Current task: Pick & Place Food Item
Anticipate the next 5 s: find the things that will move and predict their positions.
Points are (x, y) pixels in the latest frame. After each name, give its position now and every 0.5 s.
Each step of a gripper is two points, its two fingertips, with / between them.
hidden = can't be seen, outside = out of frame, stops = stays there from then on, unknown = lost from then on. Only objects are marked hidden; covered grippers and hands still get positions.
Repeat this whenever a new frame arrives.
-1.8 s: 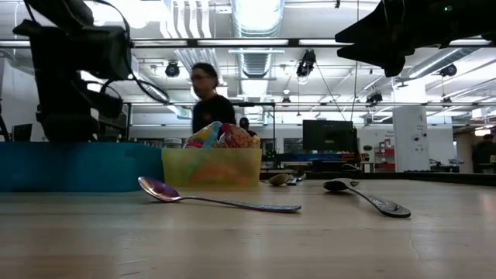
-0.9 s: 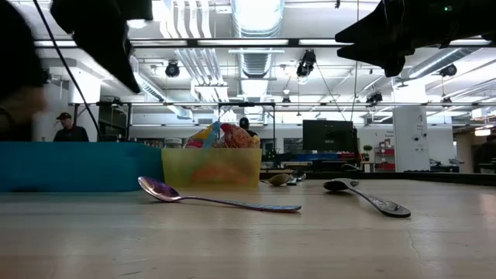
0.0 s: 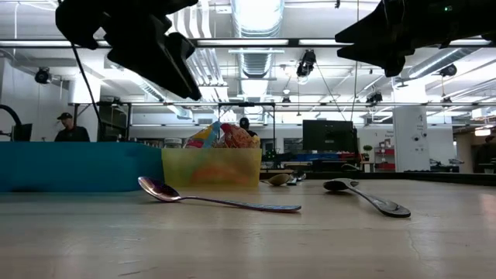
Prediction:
iridescent purple spoon: (218, 198) (218, 198) (218, 198) (218, 198) (218, 198) (218, 198) (218, 198) (215, 198) (185, 152) (156, 106) (119, 95)
robot's left gripper: (200, 97)/(189, 94) (214, 87)/(204, 84) (206, 114)/(195, 112) (201, 135)/(178, 136) (208, 193)/(188, 202) (205, 196)/(185, 204) (193, 202)/(183, 205) (188, 204)/(188, 204) (200, 160)/(200, 161) (169, 98)/(169, 98) (108, 90)/(108, 90)

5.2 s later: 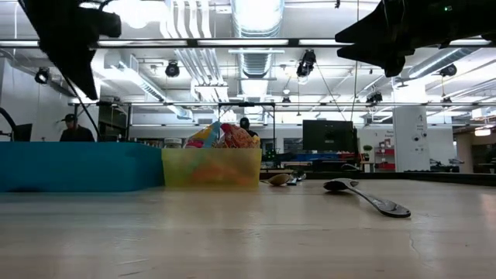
iridescent purple spoon: (102, 101) (80, 139) hidden hidden hidden hidden hidden hidden hidden hidden hidden
robot's left gripper: (97, 98)/(97, 98) (80, 146)/(80, 146) (74, 163)/(74, 163) (73, 162)/(75, 165) (101, 117)/(104, 115) (164, 50)/(165, 43) (170, 41)/(172, 31) stops

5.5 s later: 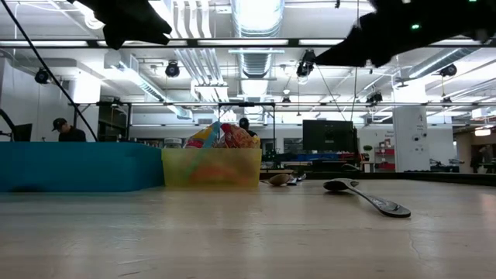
robot's right gripper: (317, 62)/(321, 61) (289, 125)/(290, 119) (287, 173)/(285, 163) (284, 179)/(283, 166) (285, 181)/(282, 168) (280, 154)/(277, 143) (279, 173)/(277, 161) (279, 180)/(277, 168) (274, 188)/(273, 176) (282, 190)/(282, 179) (283, 186)/(283, 185)

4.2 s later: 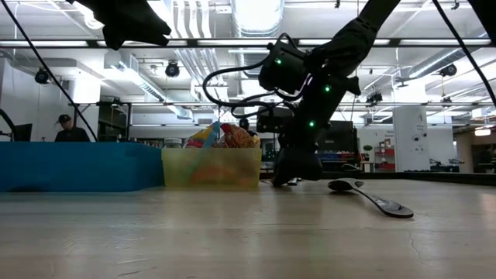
large plain metal spoon: (272, 181) (273, 181) (274, 181) (279, 172) (289, 149) (284, 114) (216, 63) (157, 71) (126, 131) (108, 172) (108, 185)
robot's right gripper: (281, 189)/(280, 178) (283, 189)/(282, 182) (283, 185)/(283, 185) (283, 171)/(283, 170) (294, 143)/(294, 143) (300, 105)/(300, 105) (265, 44)/(265, 44) (214, 42)/(214, 42) (172, 110)/(172, 110) (167, 149)/(167, 149) (171, 162)/(171, 162)

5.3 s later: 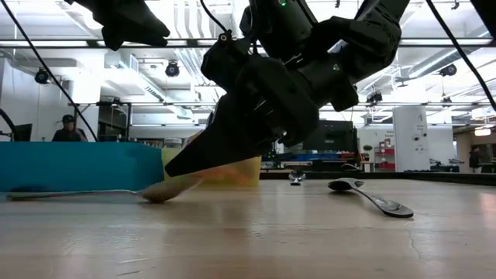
robot's left gripper: (168, 44)/(170, 35) (168, 44)/(169, 35) (167, 45)/(169, 36) (167, 45)/(169, 37) (167, 45)/(169, 36) (167, 45)/(169, 36) (167, 45)/(169, 36) (168, 44)/(168, 38) (167, 44)/(170, 34) (175, 69)/(178, 61) (200, 73)/(208, 54)
robot's right gripper: (173, 165)/(173, 166) (169, 137)/(169, 142) (211, 47)/(208, 58) (304, 12)/(297, 24) (350, 7)/(341, 21) (348, 6)/(340, 20) (348, 7)/(340, 20) (348, 7)/(340, 20) (348, 7)/(340, 20) (348, 11)/(339, 24) (348, 11)/(339, 24)

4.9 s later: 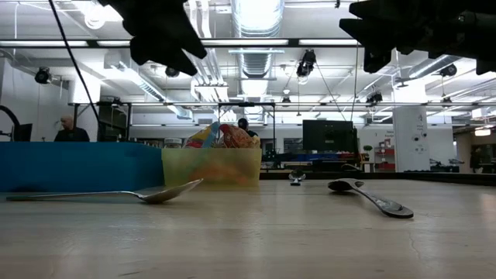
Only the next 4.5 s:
large plain metal spoon: (107, 193) (107, 193) (107, 193) (107, 193) (107, 193) (107, 193) (104, 192) (91, 189) (85, 182) (77, 148)
robot's left gripper: (196, 72)/(204, 56) (197, 83)/(208, 64) (197, 87)/(221, 71) (180, 137)/(216, 135) (186, 148)/(225, 150) (181, 173)/(219, 183) (174, 190)/(208, 202) (180, 196)/(188, 199) (183, 197)/(184, 197) (180, 163)/(180, 164)

